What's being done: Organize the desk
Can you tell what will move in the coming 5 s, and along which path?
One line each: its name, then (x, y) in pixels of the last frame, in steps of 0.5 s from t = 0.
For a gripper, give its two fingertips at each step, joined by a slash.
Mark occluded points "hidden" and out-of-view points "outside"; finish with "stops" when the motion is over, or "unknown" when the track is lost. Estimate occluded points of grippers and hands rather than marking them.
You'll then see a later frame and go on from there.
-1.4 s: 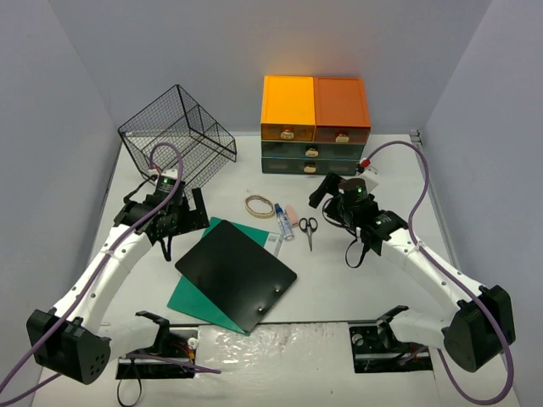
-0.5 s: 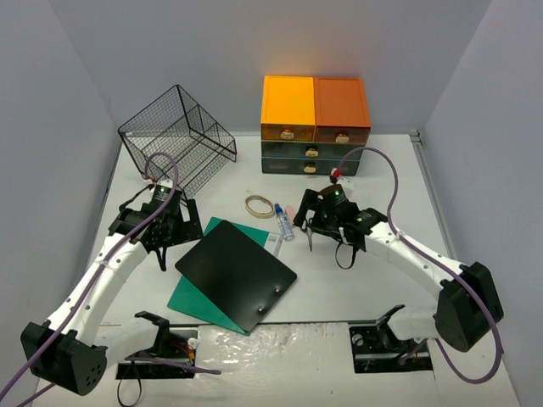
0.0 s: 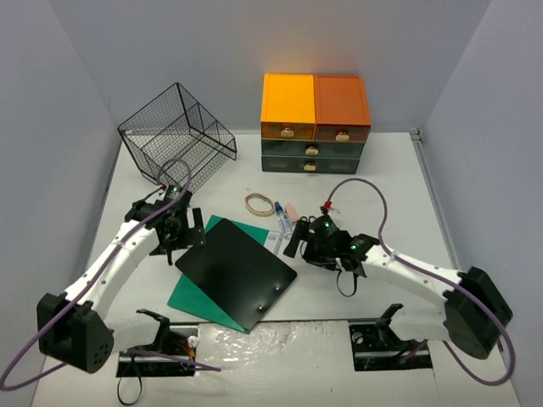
black clipboard: (236, 276) (236, 276) (236, 276) (236, 275) (235, 275) (231, 273) (222, 267) (214, 248) (210, 212) (208, 160) (206, 126)
robot's left gripper: (166, 252)/(197, 247) (166, 242)/(198, 240) (166, 232)/(198, 237) (160, 231)/(193, 236) (160, 232)/(194, 238) (160, 232)/(193, 238) (160, 232)/(193, 238) (156, 228)/(190, 234) (135, 208)/(173, 209) (123, 200)/(163, 199) (119, 200)/(160, 197)
robot's right gripper: (287, 254)/(312, 262) (273, 282)/(295, 294) (265, 294)/(285, 307) (265, 297)/(284, 305) (266, 289)/(279, 296) (246, 287)/(258, 298) (253, 297)/(254, 298) (232, 281)/(233, 281) (229, 212)/(230, 212) (219, 164)/(220, 164) (225, 128)/(226, 129)

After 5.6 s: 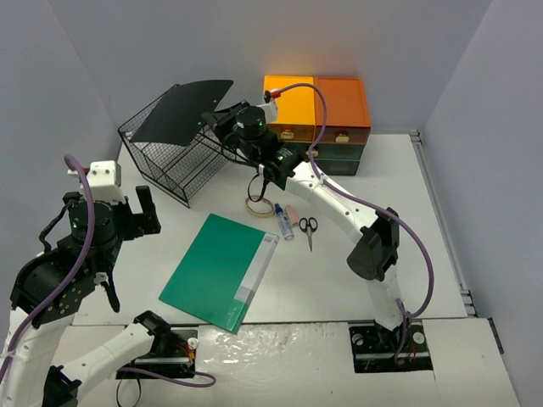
black clipboard: (182, 112) (177, 104) (178, 114) (178, 122) (177, 129) (174, 125) (164, 111) (169, 114) (192, 114) (201, 131) (197, 136)
robot's left gripper: (115, 206)/(156, 203) (115, 208)/(156, 205) (104, 210)/(146, 206) (109, 207)/(151, 205) (109, 207)/(151, 205) (108, 208)/(150, 206) (107, 207)/(149, 205) (115, 211)/(156, 211) (115, 210)/(156, 210) (112, 208)/(154, 208) (108, 209)/(150, 208)
robot's right gripper: (206, 116)/(206, 117) (204, 113)/(204, 113) (205, 124)/(205, 124) (209, 141)/(210, 142) (204, 143)/(204, 144) (193, 120)/(194, 121) (193, 122)/(193, 123) (199, 125)/(199, 125) (218, 122)/(219, 123) (215, 140)/(215, 141) (213, 143)/(213, 144)

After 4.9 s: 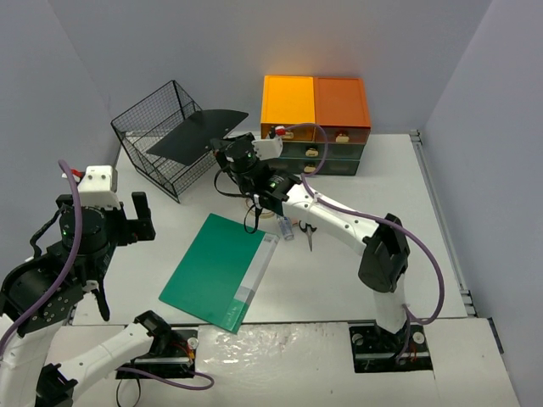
black clipboard: (197, 135) (195, 140) (195, 137) (196, 134) (191, 137) (184, 140) (184, 141) (184, 141) (184, 141) (185, 139) (180, 131)
robot's left gripper: (109, 209)/(151, 208) (108, 209)/(150, 208) (117, 213)/(158, 213) (153, 217)/(188, 225) (152, 208)/(188, 218) (143, 203)/(180, 211) (135, 201)/(174, 210) (170, 198)/(203, 212) (217, 198)/(245, 209) (200, 174)/(228, 178) (187, 135)/(215, 137)
robot's right gripper: (214, 142)/(215, 143) (209, 146)/(209, 147) (204, 142)/(204, 142) (204, 137)/(204, 138) (196, 130)/(203, 142) (184, 121)/(199, 141) (190, 117)/(208, 135) (239, 112)/(244, 116) (271, 142)/(271, 142) (296, 142)/(296, 142) (300, 151)/(300, 151)

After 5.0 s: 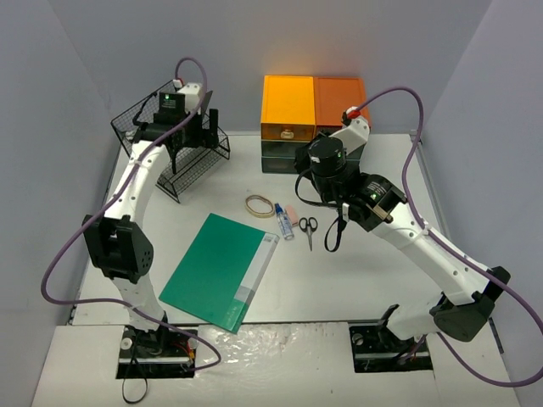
black clipboard: (181, 131) (168, 121) (160, 118) stops
green folder: (221, 271) (221, 271) (221, 271) (221, 271) (221, 271) (221, 271) (221, 271) (221, 271) (221, 271) (220, 271) (209, 268)
robot's left gripper: (189, 139)/(217, 141) (166, 131)/(193, 130) (138, 129)/(166, 124) (135, 123)/(163, 118) (164, 143)/(195, 141) (165, 220)/(198, 220) (178, 253)/(209, 251) (172, 257)/(201, 250) stops
robot's right gripper: (299, 150)/(299, 150) (299, 154)/(300, 155) (292, 159)/(293, 160) (287, 167)/(287, 167) (288, 195)/(291, 196) (266, 247)/(287, 257) (255, 262)/(276, 274) (256, 271)/(276, 284) (255, 270)/(275, 283) (253, 269)/(273, 282) (242, 266)/(258, 280)

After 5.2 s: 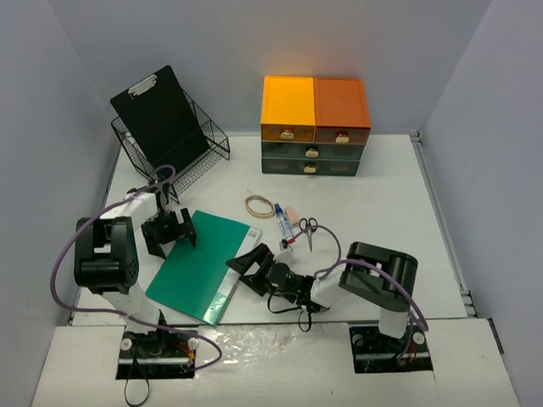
green folder: (204, 266) (201, 263) (210, 262) (224, 260) (222, 259) (220, 259) (219, 259) (225, 256) (233, 253) (236, 259) (240, 262)
robot's left gripper: (170, 255)/(196, 245) (168, 250)/(195, 242) (180, 248)/(205, 240) (194, 246)/(217, 234) (197, 245)/(219, 234) (203, 243)/(225, 232) (206, 241)/(228, 229) (215, 246)/(235, 234) (219, 253)/(239, 240) (217, 259)/(238, 245) (213, 260)/(235, 247)
robot's right gripper: (230, 263)/(243, 276) (223, 261)/(236, 275) (230, 265)/(247, 276) (241, 264)/(259, 275) (235, 267)/(257, 275) (223, 262)/(242, 271) (220, 263)/(240, 271) (216, 239)/(236, 246) (220, 239)/(233, 245) (235, 252)/(242, 255) (244, 259)/(246, 260)

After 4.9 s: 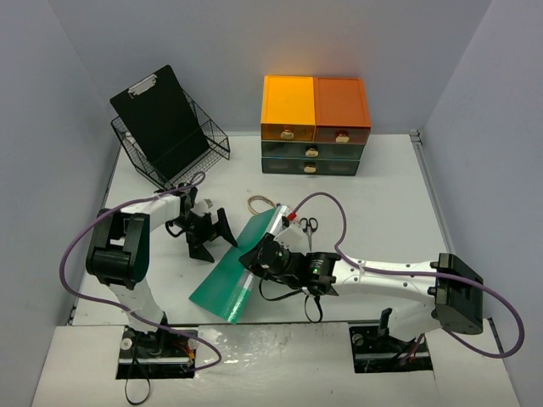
green folder: (240, 264) (240, 257) (243, 230) (241, 203) (237, 173) (233, 144) (237, 138) (243, 133) (247, 130) (250, 127) (253, 125)
robot's left gripper: (215, 260)/(237, 246) (200, 247)/(225, 237) (187, 223)/(214, 214) (171, 223)/(201, 213) (175, 224)/(205, 221) (175, 207)/(206, 210) (202, 188)/(234, 201) (210, 175)/(245, 190) (212, 170)/(247, 182) (229, 169)/(232, 171) (225, 173)/(227, 175)
robot's right gripper: (243, 258)/(245, 259) (239, 254)/(241, 255) (235, 231)/(237, 231) (251, 194)/(253, 193) (236, 164)/(238, 164) (229, 145)/(231, 145) (238, 134)/(240, 134) (238, 133)/(240, 134) (240, 122)/(243, 123) (234, 128)/(237, 129) (248, 126)/(258, 130)

